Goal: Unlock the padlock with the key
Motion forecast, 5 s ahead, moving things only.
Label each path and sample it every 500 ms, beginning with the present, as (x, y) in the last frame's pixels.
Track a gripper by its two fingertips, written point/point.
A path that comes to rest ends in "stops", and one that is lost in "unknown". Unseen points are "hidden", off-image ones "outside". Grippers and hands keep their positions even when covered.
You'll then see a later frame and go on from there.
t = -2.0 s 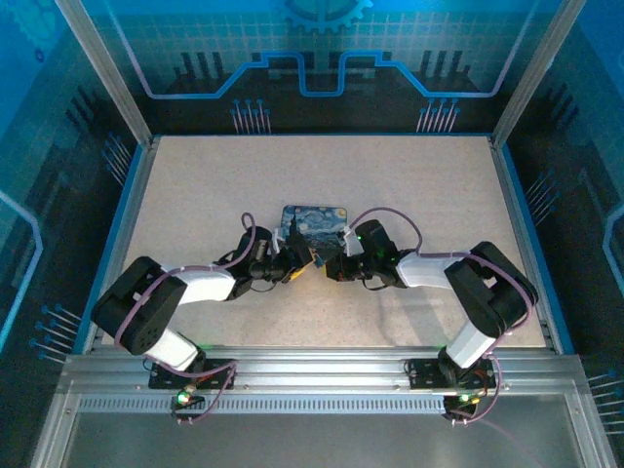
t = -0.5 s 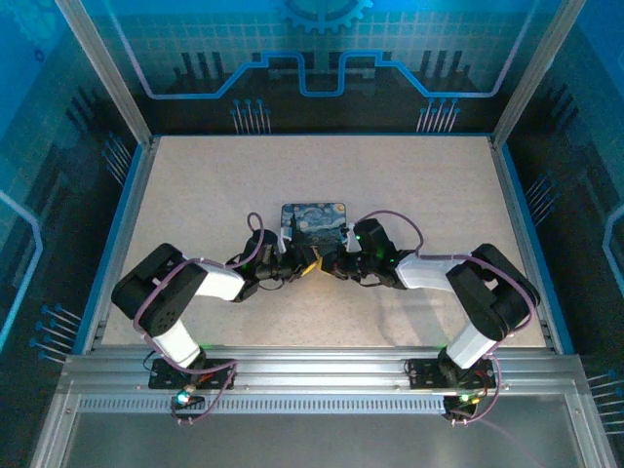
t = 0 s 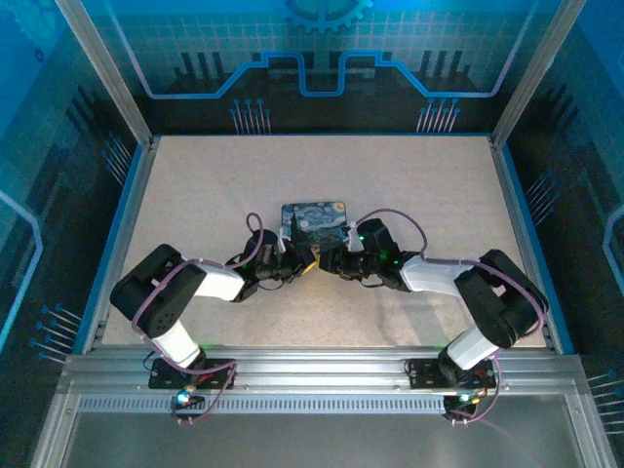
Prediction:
robot's right gripper: (317, 264)/(323, 267) (332, 255)/(344, 254) (350, 249)/(374, 231) (348, 264)/(373, 236) (332, 280)/(342, 255) (317, 279)/(321, 261) (314, 272)/(317, 263) (314, 266)/(315, 263) (314, 263)/(314, 263) (315, 263)/(315, 263) (320, 264)/(320, 264)

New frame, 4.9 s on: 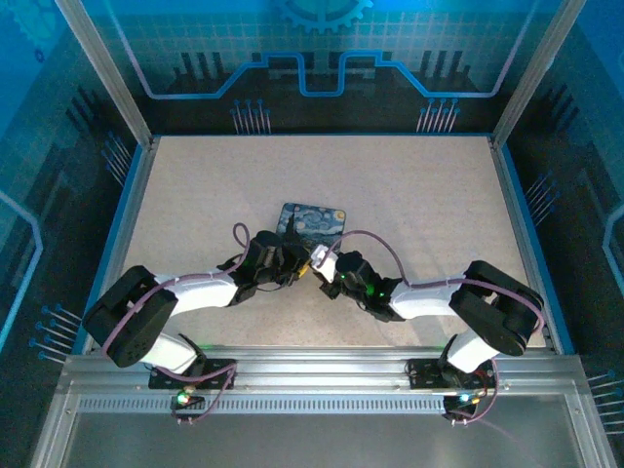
small blue padlock: (310, 262) (318, 261) (327, 260) (333, 259) (334, 261) (335, 264) (335, 267) (334, 268) (329, 263) stops
robot's left gripper: (308, 263)/(311, 257) (293, 267)/(302, 255) (261, 239)/(287, 223) (276, 218)/(304, 213) (280, 223)/(305, 219) (279, 231)/(301, 227) (276, 238)/(297, 233) (275, 241)/(295, 235) stops
robot's right gripper: (317, 265)/(317, 265) (328, 269)/(328, 269) (339, 270)/(339, 270) (345, 268)/(345, 268) (344, 272)/(344, 272) (344, 276)/(344, 276) (348, 268)/(355, 265) (336, 252)/(345, 249) (332, 241)/(342, 238) (335, 256)/(345, 254) (322, 255)/(332, 254)

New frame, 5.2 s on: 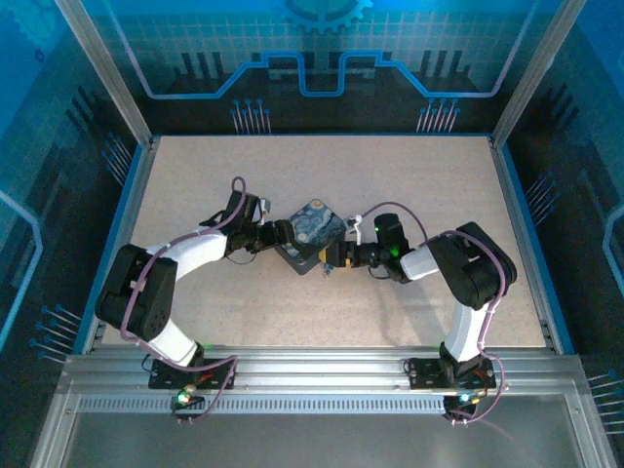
small silver key: (327, 274) (323, 276) (316, 276) (316, 277) (314, 277) stops

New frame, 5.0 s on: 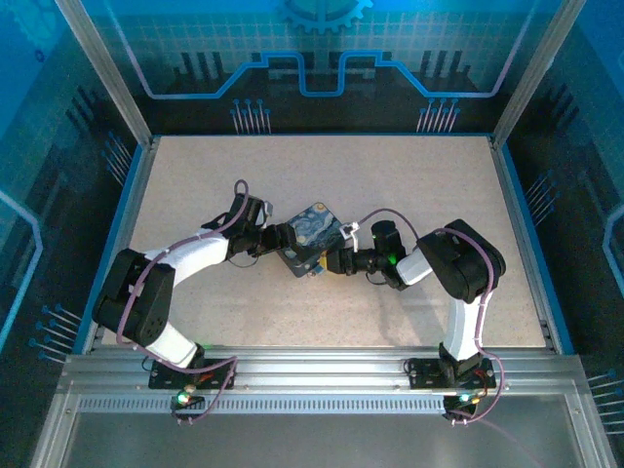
small blue padlock: (319, 267) (323, 268) (325, 267) (331, 263) (337, 258) (346, 259) (368, 281) (367, 293) (366, 305) (361, 307) (357, 309)
small silver key: (310, 275) (317, 278) (318, 277) (325, 272) (332, 268) (342, 269) (365, 292) (364, 304) (364, 316) (360, 318) (356, 319)
robot's left gripper: (273, 247)/(293, 240) (273, 247)/(293, 241) (273, 248)/(293, 241) (273, 248)/(293, 241) (262, 247)/(290, 240) (233, 223)/(263, 219) (222, 216)/(254, 214) stops
robot's right gripper: (320, 262)/(323, 261) (324, 262)/(325, 262) (329, 261)/(329, 261) (333, 257)/(333, 257) (338, 249)/(339, 249) (352, 250)/(352, 250) (372, 276)/(373, 276) (378, 291)/(378, 291) (369, 299)/(369, 299) (359, 300)/(360, 300) (354, 302)/(356, 302)

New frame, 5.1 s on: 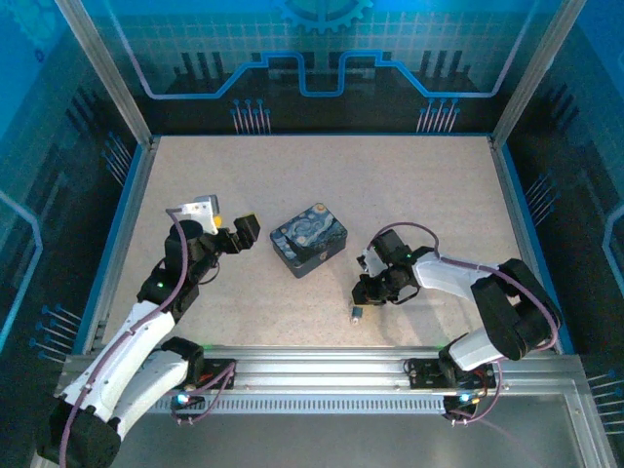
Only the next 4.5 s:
robot's left gripper: (221, 218)/(252, 215) (220, 218)/(252, 215) (219, 219)/(251, 216) (218, 219)/(250, 216) (217, 218)/(249, 214) (217, 219)/(249, 216) (211, 218)/(245, 214) (191, 220)/(226, 213) (202, 218)/(236, 216) (204, 224)/(237, 224)
robot's right gripper: (354, 302)/(357, 302) (355, 297)/(363, 297) (367, 264)/(380, 262) (397, 233)/(427, 231) (414, 240)/(449, 241) (408, 231)/(442, 231) (404, 221)/(437, 217) stops

